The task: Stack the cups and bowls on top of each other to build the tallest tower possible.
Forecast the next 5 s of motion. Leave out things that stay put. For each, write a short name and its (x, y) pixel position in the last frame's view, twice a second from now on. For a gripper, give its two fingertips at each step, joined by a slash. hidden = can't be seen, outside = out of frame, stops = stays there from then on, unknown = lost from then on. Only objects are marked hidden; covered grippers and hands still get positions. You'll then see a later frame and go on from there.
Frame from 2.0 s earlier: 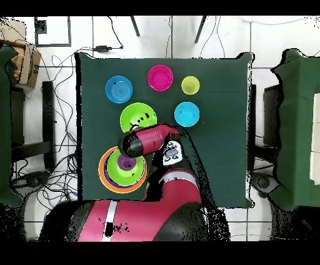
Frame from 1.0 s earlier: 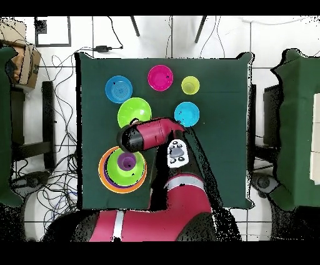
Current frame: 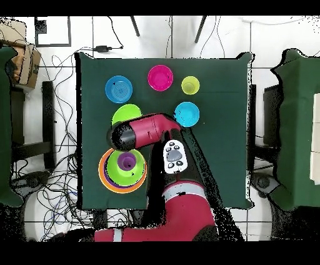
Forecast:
lime green bowl: (127, 122) (127, 125) (127, 129) (126, 140) (125, 154) (125, 157) (126, 158) (121, 162) (106, 172) (101, 176) (104, 179)
gripper: (143, 131)/(143, 131) (142, 135)/(142, 135) (144, 138)/(144, 138) (143, 152)/(143, 152) (141, 166)/(141, 166) (141, 169)/(141, 169) (142, 169)/(142, 169) (136, 175)/(136, 175) (124, 182)/(124, 182) (119, 185)/(119, 185) (122, 189)/(122, 189)

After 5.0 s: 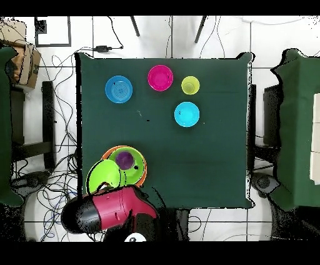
lime green bowl: (104, 179) (103, 179) (104, 180) (105, 182) (106, 182) (107, 178) (108, 173) (113, 164) (117, 154) (119, 150) (120, 150)
gripper: (122, 189)/(122, 189) (121, 190)/(121, 190) (121, 190)/(121, 190) (123, 192)/(123, 192) (125, 191)/(125, 191) (125, 189)/(125, 189) (125, 186)/(125, 186) (129, 178)/(129, 178) (133, 167)/(133, 167) (134, 163)/(134, 163) (134, 164)/(134, 164)

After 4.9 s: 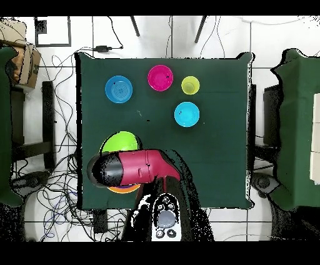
lime green bowl: (120, 150) (120, 150) (129, 145) (143, 141) (151, 138) stops
purple cup: hidden hidden hidden (129, 156) (125, 159) (123, 160) (122, 161) (122, 161) hidden hidden (122, 161)
gripper: (134, 164)/(134, 164) (135, 163)/(135, 163) (133, 161)/(137, 165) (135, 158)/(142, 166) (135, 159)/(142, 168) (133, 161)/(140, 169) (131, 163)/(138, 171) (131, 164)/(139, 171) (132, 163)/(140, 170) (128, 164)/(136, 170) (127, 163)/(134, 169)

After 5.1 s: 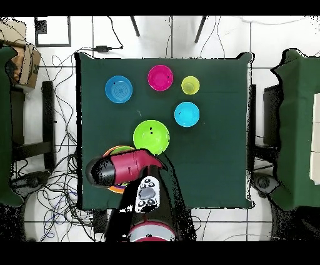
purple cup: (122, 161) (122, 161) (122, 161) (121, 160) (114, 158) (111, 156) hidden (207, 116) (213, 127) (213, 148) (206, 164)
gripper: (126, 163)/(134, 169) (126, 163)/(134, 169) (132, 165)/(132, 166) (133, 164)/(133, 164) (125, 163)/(125, 163) (124, 162)/(124, 162) (154, 139)/(154, 139) (202, 125)/(202, 125) (223, 137)/(223, 137) (220, 158)/(220, 158) (213, 170)/(213, 170)

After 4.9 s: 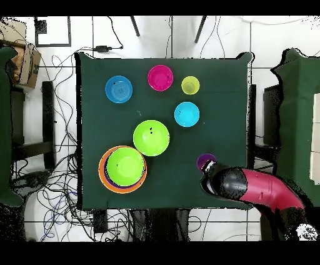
purple cup: (206, 164) (200, 164) (192, 168) (190, 174) stops
gripper: (214, 170)/(214, 170) (208, 168)/(208, 168) (198, 171)/(198, 171) (191, 172)/(199, 176) (191, 172)/(198, 176) (196, 169)/(204, 173) (200, 168)/(208, 174) (198, 169)/(207, 176) (188, 158)/(197, 164) (182, 140)/(191, 145) (188, 124)/(197, 129)

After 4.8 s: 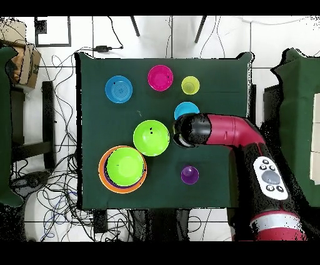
gripper: (187, 126)/(195, 131) (188, 112)/(197, 117) (178, 100)/(186, 105) (177, 97)/(185, 102) (181, 98)/(189, 103) (182, 97)/(190, 102) (182, 97)/(191, 102) (182, 97)/(191, 102) (180, 101)/(189, 106) (180, 104)/(188, 108) (180, 104)/(188, 108)

